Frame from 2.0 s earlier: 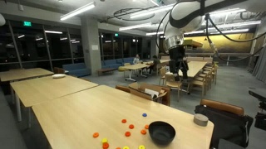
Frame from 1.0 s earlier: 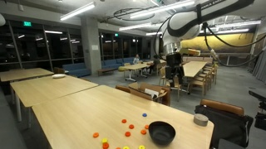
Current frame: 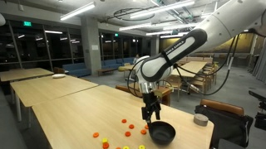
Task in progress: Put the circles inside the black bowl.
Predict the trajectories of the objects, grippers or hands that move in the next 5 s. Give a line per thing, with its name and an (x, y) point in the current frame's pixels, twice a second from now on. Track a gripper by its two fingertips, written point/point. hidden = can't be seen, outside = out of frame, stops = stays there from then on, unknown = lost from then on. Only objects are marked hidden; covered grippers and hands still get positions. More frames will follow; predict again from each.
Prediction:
yellow disc: (142, 147) (142, 147) (142, 147) (142, 147) (142, 147) (142, 147) (142, 147) (142, 147) (143, 146) (144, 137) (148, 127)
gripper: (158, 119)/(151, 126) (148, 128)/(139, 134) (144, 133)/(134, 139) (145, 142)/outside (146, 142)/outside (146, 142)/outside (148, 144)/outside (148, 145)/outside (145, 145)/(140, 147) (146, 137)/(141, 139) (149, 123)/(144, 124)

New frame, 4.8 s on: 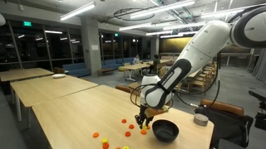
yellow disc: (144, 127) (153, 127) (163, 126) (166, 134) (167, 134) hidden hidden hidden hidden hidden hidden
gripper: (146, 127)/(141, 129) (158, 120)/(153, 121) (165, 123)/(159, 126) (163, 124)/(152, 130) (157, 144)/outside outside outside outside outside outside outside

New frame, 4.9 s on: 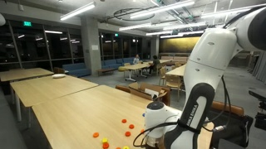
orange disc: hidden hidden hidden hidden hidden hidden (154, 126) (161, 125) (167, 136) stops
gripper: outside outside outside outside outside (151, 147)/outside (156, 122)/(152, 124) (164, 124)/(160, 126) (167, 124)/(158, 128) (159, 124)/(149, 130) (147, 130)/(139, 139)

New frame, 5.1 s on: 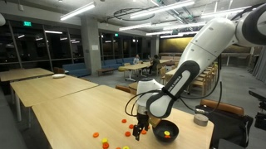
yellow disc: (126, 147) (126, 147) hidden hidden hidden (126, 147) (126, 147) (127, 147) (129, 141) (138, 128) (151, 122)
gripper: (146, 131)/(138, 139) (139, 135)/(132, 145) (134, 139)/outside (132, 143)/outside (130, 143)/outside (129, 143)/outside (129, 142)/outside (127, 143)/outside (129, 139)/(126, 144) (138, 125)/(135, 129) (154, 118)/(150, 122)

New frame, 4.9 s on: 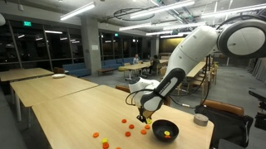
yellow disc: (149, 121) (156, 125) (163, 130) (161, 133) stops
gripper: (150, 119)/(146, 123) (162, 118)/(159, 122) (164, 117)/(158, 124) (152, 117)/(144, 125) (141, 132)/(132, 141) (133, 143)/outside (128, 146)/outside outside (123, 146)/outside (121, 145)/outside (120, 147)/outside

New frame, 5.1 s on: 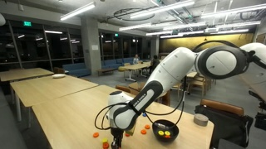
orange disc: (118, 147) (120, 140) (125, 130) (139, 120) (155, 118) (163, 124) (164, 132) stops
gripper: (119, 147)/outside (120, 144)/outside (126, 127)/(123, 132) (140, 117)/(136, 120) (158, 116)/(154, 120) (165, 119)/(162, 123) (167, 116)/(160, 122) (173, 113)/(164, 118) (187, 108)/(179, 112) (206, 104)/(198, 107) (212, 101)/(203, 102)

